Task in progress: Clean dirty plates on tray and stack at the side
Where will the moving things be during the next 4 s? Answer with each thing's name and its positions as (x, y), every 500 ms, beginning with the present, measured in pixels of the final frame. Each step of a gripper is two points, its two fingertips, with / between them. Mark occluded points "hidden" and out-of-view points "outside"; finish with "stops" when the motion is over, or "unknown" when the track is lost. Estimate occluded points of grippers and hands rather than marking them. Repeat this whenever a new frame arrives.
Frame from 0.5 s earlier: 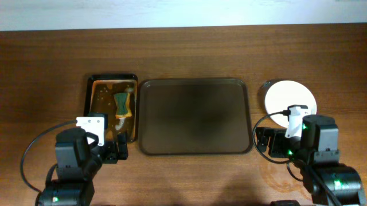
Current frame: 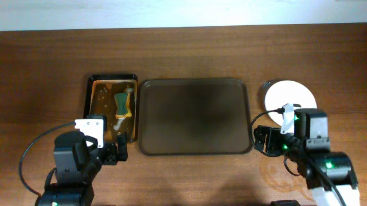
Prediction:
robot's right gripper: (256, 131)/(285, 133) (259, 126)/(289, 122) (252, 130)/(281, 125) stops

